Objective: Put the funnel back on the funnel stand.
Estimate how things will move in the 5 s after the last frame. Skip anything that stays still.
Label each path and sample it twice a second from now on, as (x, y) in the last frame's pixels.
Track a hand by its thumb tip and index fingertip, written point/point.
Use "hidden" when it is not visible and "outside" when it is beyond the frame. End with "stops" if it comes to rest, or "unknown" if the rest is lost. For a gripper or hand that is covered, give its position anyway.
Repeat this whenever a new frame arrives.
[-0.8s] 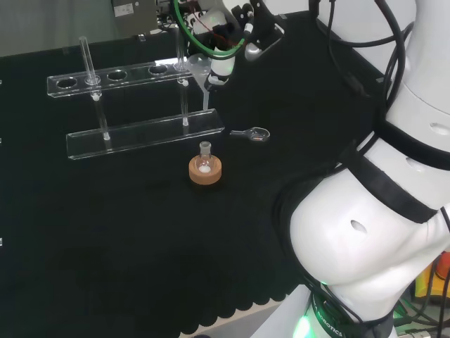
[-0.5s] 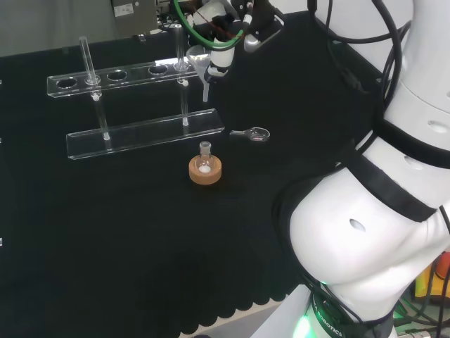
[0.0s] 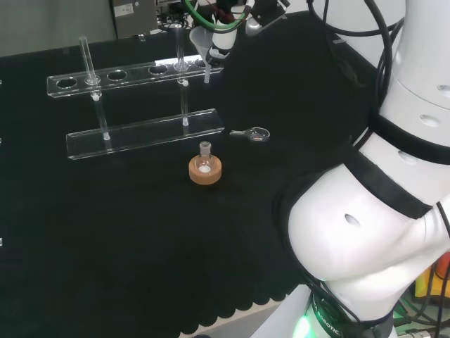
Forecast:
translucent plastic funnel: (204, 45) (206, 29) (206, 23) (205, 29) (206, 36) (206, 41) (203, 44) (202, 49) (202, 56) stops
five-fingered robot hand: (210, 61)/(205, 42) (211, 44)/(206, 26) (208, 38)/(205, 21) (207, 45)/(205, 28) (208, 50)/(206, 33) (208, 55)/(206, 38) (206, 57)/(203, 40) (201, 57)/(200, 38) (193, 56)/(203, 35) (204, 53)/(216, 33) (215, 49)/(229, 31)

